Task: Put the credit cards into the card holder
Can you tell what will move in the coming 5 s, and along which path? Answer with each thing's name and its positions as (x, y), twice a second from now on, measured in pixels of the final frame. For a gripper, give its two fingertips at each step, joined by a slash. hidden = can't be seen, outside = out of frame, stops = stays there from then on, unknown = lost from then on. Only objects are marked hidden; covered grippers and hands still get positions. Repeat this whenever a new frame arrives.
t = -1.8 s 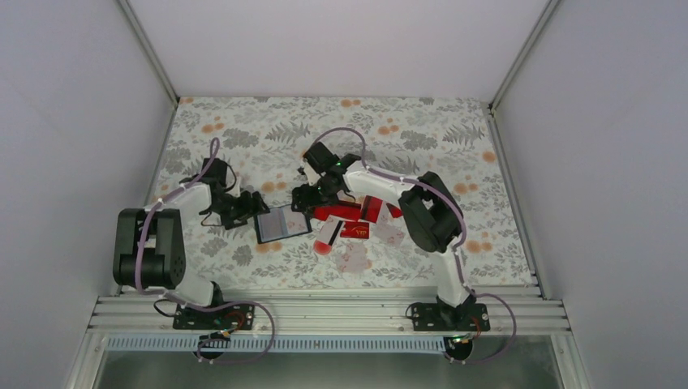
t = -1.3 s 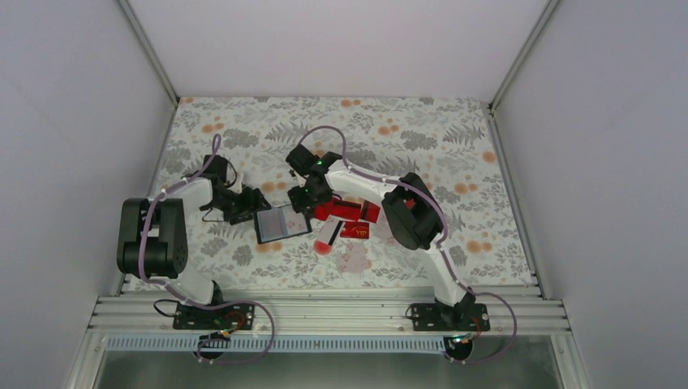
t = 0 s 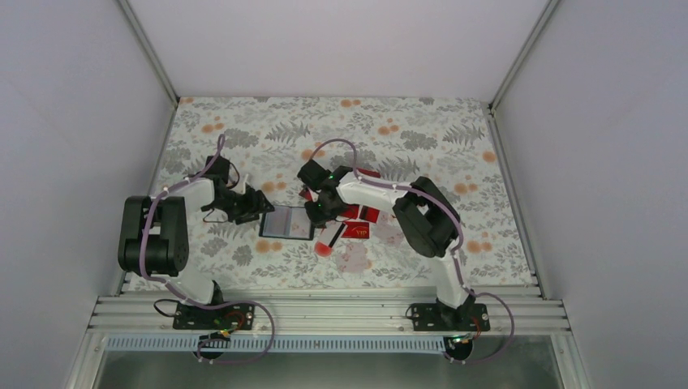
robot's left gripper: (259, 217)/(273, 209) (266, 213)/(279, 206) (253, 213)/(272, 207) (265, 211)/(281, 205) (278, 201)/(291, 193) (290, 219)/(302, 210) (284, 205)/(297, 200) (280, 219)/(286, 217) stops
robot's right gripper: (318, 219)/(319, 219) (314, 222)/(315, 222) (310, 222)/(311, 222) (307, 221)/(308, 221) (302, 218)/(303, 218) (303, 216)/(304, 216) (310, 212)/(313, 211) (305, 218)/(309, 218) (299, 223)/(302, 223) (295, 223)/(298, 223) (294, 220)/(296, 220)

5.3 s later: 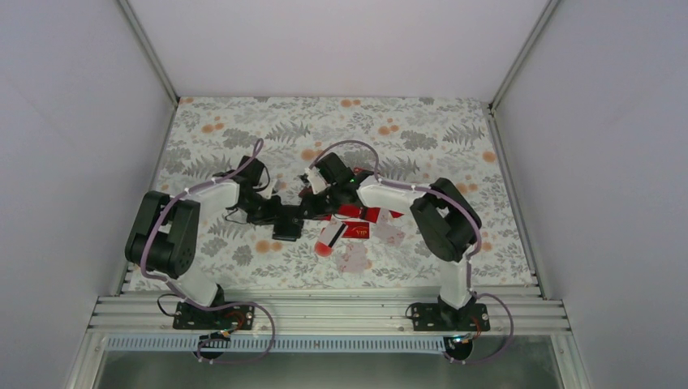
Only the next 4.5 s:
robot's left gripper: (282, 222)/(286, 221) (283, 222)/(286, 222) (283, 222)/(286, 221) (282, 222)/(286, 221) (282, 222)/(285, 222) (282, 222)/(285, 222) (282, 222)/(285, 221) (275, 220)/(284, 218) (253, 176)/(285, 174) (208, 151)/(249, 150)
robot's right gripper: (297, 216)/(299, 216) (298, 221)/(300, 221) (295, 221)/(297, 221) (294, 221)/(294, 221) (291, 220)/(292, 220) (289, 216)/(290, 216) (289, 218)/(290, 218) (284, 203)/(289, 203) (288, 151)/(323, 143) (365, 161)/(403, 156)

